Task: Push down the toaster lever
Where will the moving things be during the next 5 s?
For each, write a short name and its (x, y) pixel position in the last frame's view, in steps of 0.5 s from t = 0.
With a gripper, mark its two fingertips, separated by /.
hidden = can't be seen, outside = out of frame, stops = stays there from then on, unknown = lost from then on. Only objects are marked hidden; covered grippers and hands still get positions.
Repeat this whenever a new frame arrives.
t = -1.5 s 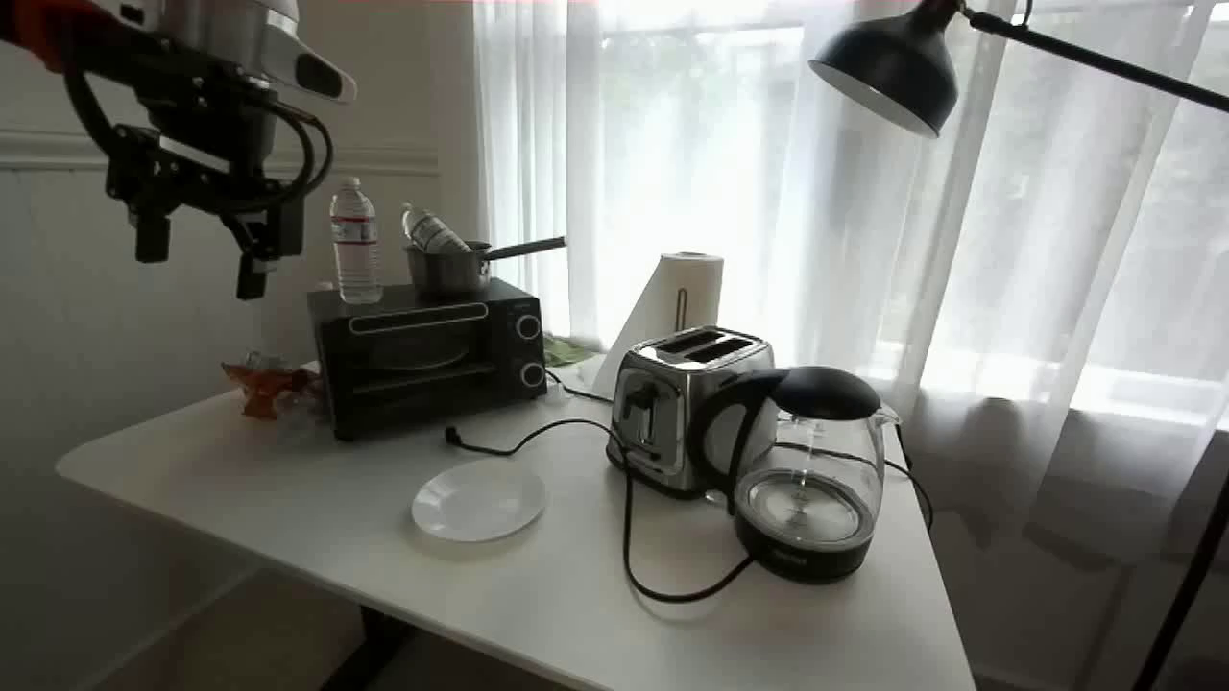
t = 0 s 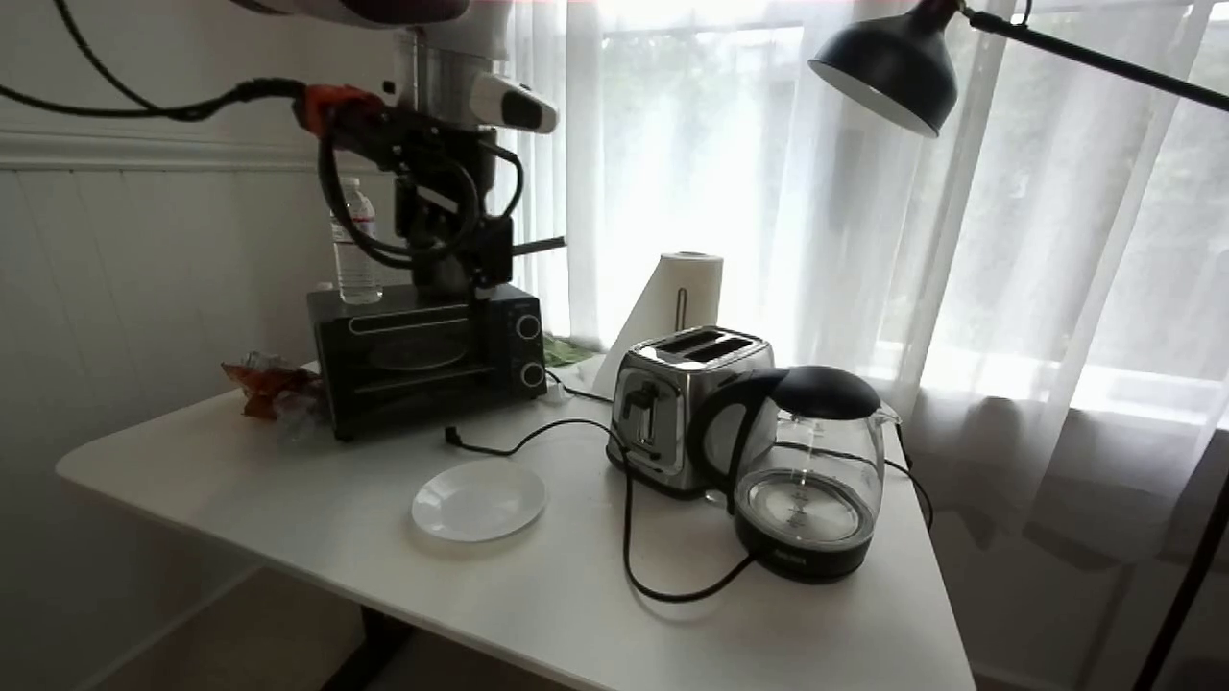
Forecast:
gripper: (477, 319)/(427, 288) (567, 338)/(539, 330) (584, 363)/(584, 363) (624, 374)/(624, 373) (637, 396)/(636, 396) (645, 409)/(644, 409) (646, 411)/(646, 411) (644, 415)/(644, 415) (642, 435)/(642, 435) stops

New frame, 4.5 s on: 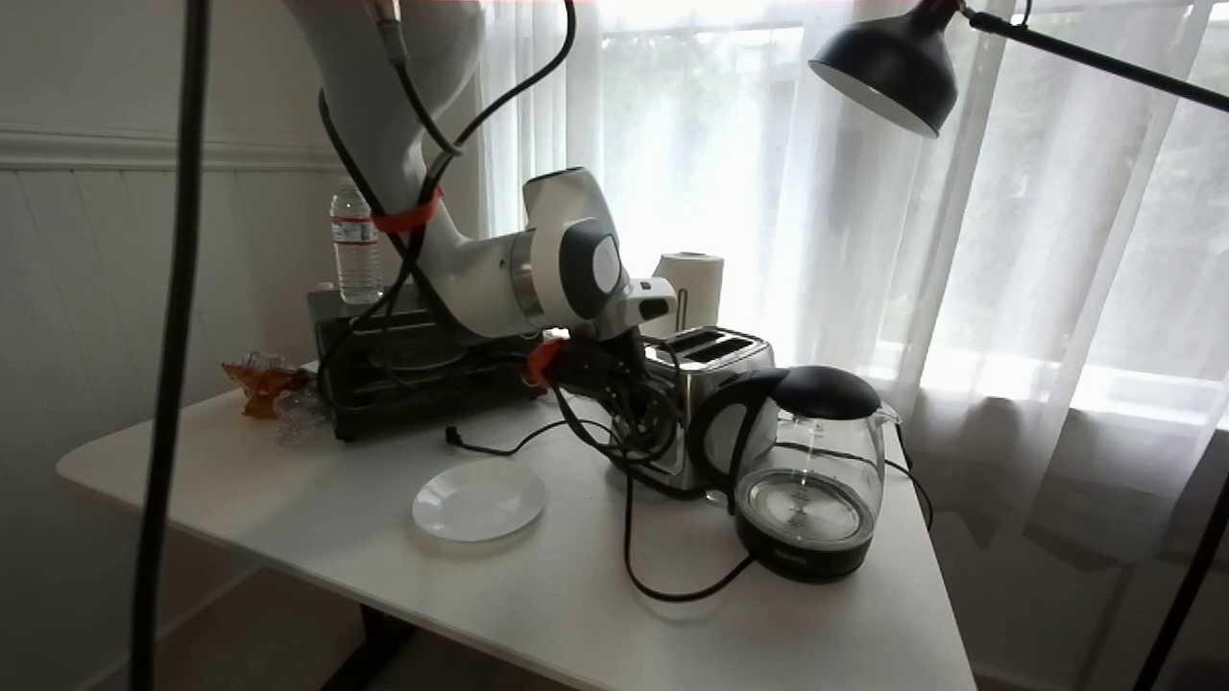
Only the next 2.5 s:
gripper: (643, 442)/(642, 441) (642, 440)/(642, 440) (641, 424)/(640, 424) (611, 353)/(610, 353) (553, 321)/(543, 320) (565, 296)/(513, 290)

